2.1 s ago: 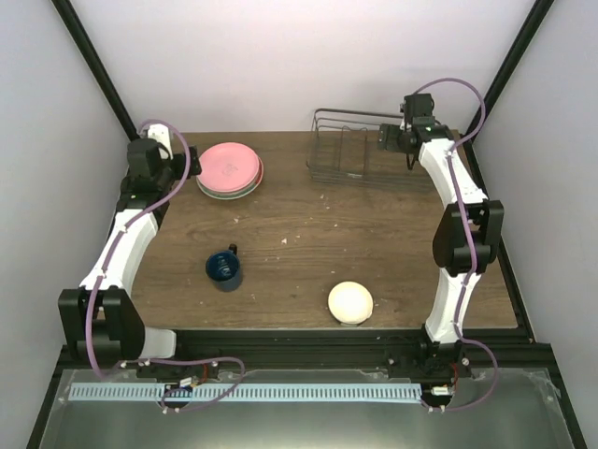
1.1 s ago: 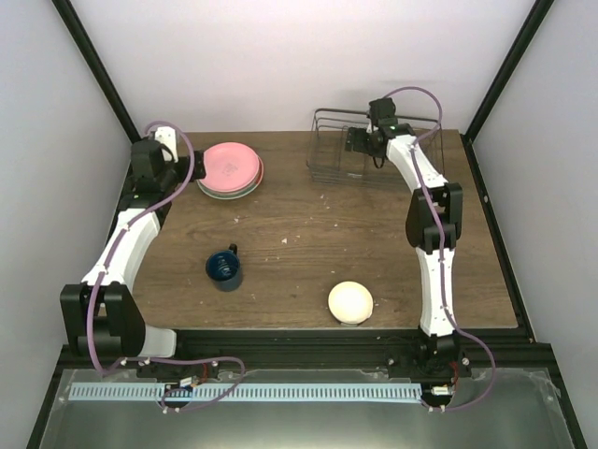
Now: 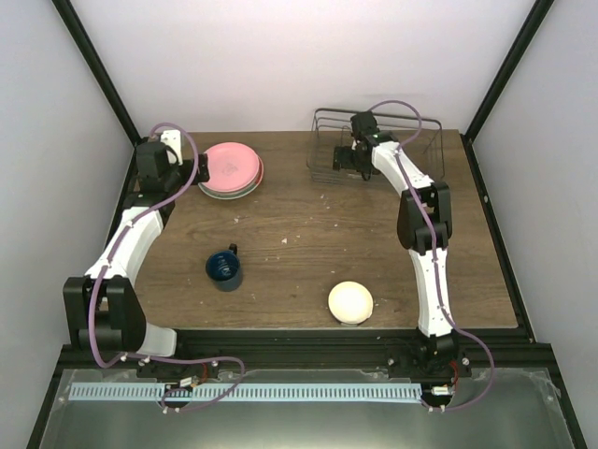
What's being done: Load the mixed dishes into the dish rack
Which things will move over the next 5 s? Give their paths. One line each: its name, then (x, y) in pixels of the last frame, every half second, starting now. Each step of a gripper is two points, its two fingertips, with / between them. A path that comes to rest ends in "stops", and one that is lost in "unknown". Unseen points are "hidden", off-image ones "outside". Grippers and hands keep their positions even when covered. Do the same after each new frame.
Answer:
black wire dish rack: (376, 150) (377, 160) (365, 176) (355, 185) (333, 202) (323, 211) stops
robot's left gripper: (173, 157)/(208, 156) (179, 161)/(213, 160) (181, 161)/(214, 161) (183, 162)/(216, 162) (183, 169)/(216, 170) (185, 176)/(217, 177) (191, 179)/(223, 178) (212, 192)/(243, 190) (228, 195)/(258, 194) (231, 190)/(260, 190) (232, 188)/(262, 187)
robot's right gripper: (336, 165)/(365, 168) (334, 186)/(363, 187) (323, 200)/(355, 200) (315, 215)/(346, 214) (291, 236)/(323, 230) (284, 245)/(317, 236) (310, 192)/(345, 187) (365, 172)/(401, 171) (373, 206)/(406, 206) (367, 215)/(400, 219) (358, 235)/(392, 239)

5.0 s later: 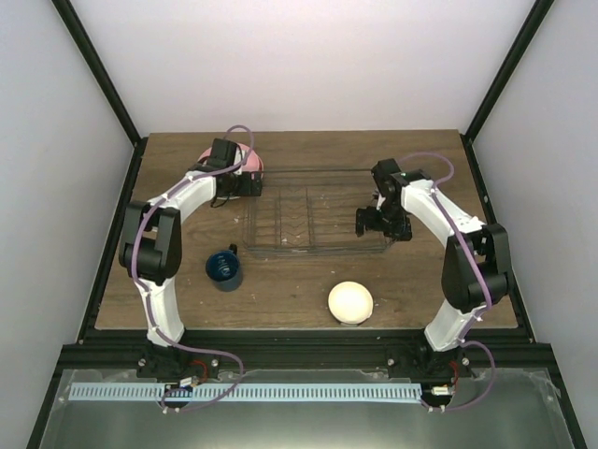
dark blue mug: (224, 269) (224, 269) (224, 269) (224, 269) (224, 269) (224, 269) (224, 269) (225, 267) (222, 245) (221, 201) (240, 184)
robot's left gripper: (232, 188)/(262, 187) (230, 183)/(260, 182) (179, 170)/(211, 164) (170, 176)/(204, 171) (179, 247)/(215, 240) (183, 283)/(218, 271) (197, 280)/(222, 271) (211, 275)/(216, 272) (210, 262)/(213, 261) (194, 206)/(196, 206) (227, 174)/(229, 175)
robot's right gripper: (358, 235)/(392, 239) (367, 239)/(402, 241) (394, 201)/(432, 202) (386, 185)/(422, 187) (366, 168)/(401, 168) (350, 171)/(384, 168) (350, 169)/(384, 167) (350, 167)/(384, 165) (346, 167)/(379, 164) (327, 159)/(354, 159) (306, 155)/(327, 159)

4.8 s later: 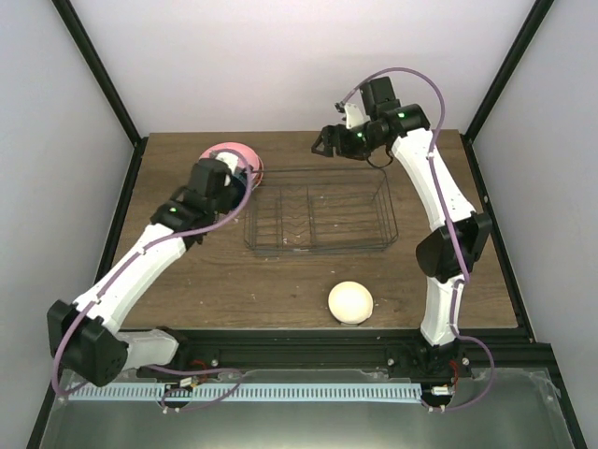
dark blue mug: (234, 189) (251, 177) (264, 174) (272, 173) (277, 175) (278, 178) (282, 183) (315, 184) (366, 199) (373, 199) (371, 199)
robot's left gripper: (215, 179)/(217, 180) (243, 170)/(245, 171) (255, 168)/(257, 169) (263, 168)/(265, 169) (267, 170)/(269, 171) (266, 173)/(274, 179) (254, 183)/(273, 194) (215, 171)/(247, 180) (202, 154)/(241, 156) (212, 160)/(249, 164) (213, 166)/(249, 170)
robot's right gripper: (313, 151)/(336, 154) (297, 163)/(312, 173) (292, 164)/(303, 174) (291, 173)/(298, 180) (294, 177)/(296, 180) (296, 179)/(298, 182) (298, 180)/(299, 182) (323, 181)/(326, 182) (373, 201)/(376, 201) (380, 197)/(383, 198) (374, 195)/(377, 195)

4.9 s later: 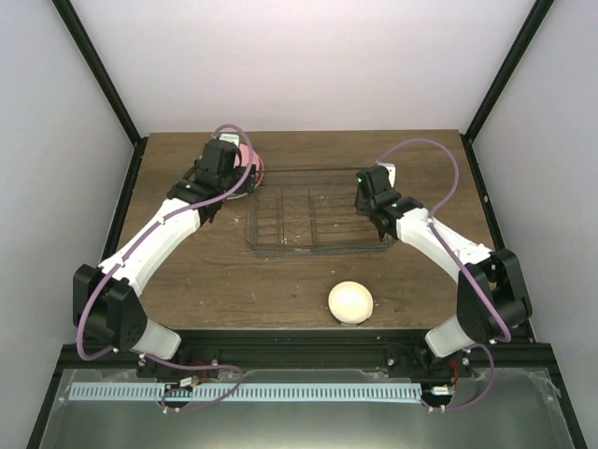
robot's left gripper: (213, 165)/(250, 170) (210, 167)/(247, 172) (210, 167)/(247, 172) (211, 169)/(247, 175) (216, 172)/(251, 178) (245, 194)/(275, 208) (286, 224)/(308, 245) (308, 247)/(326, 271) (311, 249)/(327, 279) (274, 216)/(299, 242) (258, 185)/(286, 205)
robot's right gripper: (374, 196)/(378, 197) (369, 194)/(373, 194) (369, 191)/(373, 191) (365, 197)/(372, 196) (353, 206)/(374, 205) (350, 194)/(380, 193) (391, 143)/(421, 153) (401, 137)/(432, 148) (405, 150)/(436, 160) (406, 153)/(437, 163) (405, 153)/(440, 163)

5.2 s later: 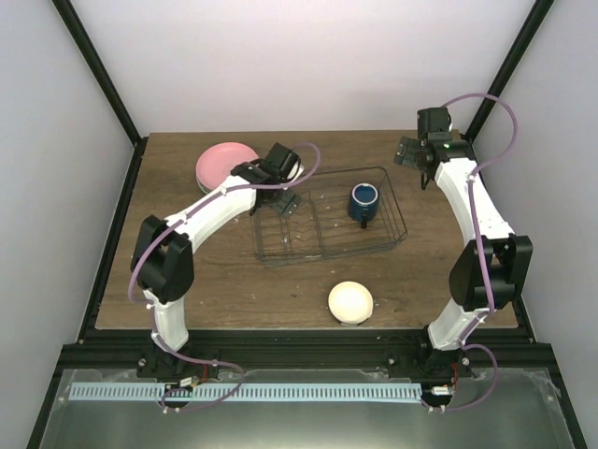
cream and teal bowl: (350, 303) (350, 303) (350, 303) (350, 303) (350, 303) (350, 303) (350, 303) (350, 303) (350, 303) (349, 305) (355, 261)
robot's left gripper: (262, 185)/(289, 206) (258, 187)/(284, 206) (258, 172)/(284, 189) (255, 183)/(282, 200) (268, 177)/(296, 199) (285, 240)/(305, 269) (309, 266)/(325, 293) (327, 277)/(342, 305) (339, 283)/(351, 302) (342, 291)/(343, 293) (349, 254)/(350, 256)
robot's right gripper: (406, 153)/(441, 164) (409, 145)/(445, 156) (407, 145)/(442, 155) (406, 145)/(441, 154) (402, 152)/(437, 160) (402, 153)/(436, 162) (405, 156)/(440, 165) (421, 146)/(459, 157) (427, 155)/(466, 167) (428, 154)/(467, 165) (416, 152)/(454, 162)

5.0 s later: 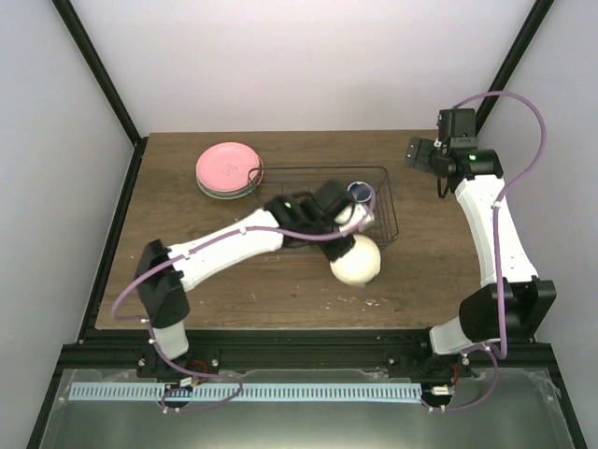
cream and teal bowl: (355, 261) (315, 190) (319, 183) (323, 179) (328, 176) (328, 177) (328, 176) (332, 185) (318, 197) (342, 216) (356, 225)
robot's left gripper: (348, 244)/(350, 246) (304, 179)/(306, 180) (315, 166)/(316, 167) (319, 167)/(321, 168) (322, 166)/(324, 167) (321, 168)/(323, 169) (313, 170)/(327, 180) (273, 158)/(297, 169) (257, 147)/(284, 160) (250, 159)/(277, 171) (252, 158)/(278, 170)
robot's right gripper: (414, 152)/(452, 161) (378, 154)/(409, 161) (350, 160)/(366, 168) (341, 164)/(353, 171) (334, 170)/(345, 178) (335, 173)/(342, 179) (333, 171)/(341, 176) (335, 180)/(348, 183) (311, 194)/(332, 189) (333, 216)/(357, 208) (347, 225)/(369, 214)

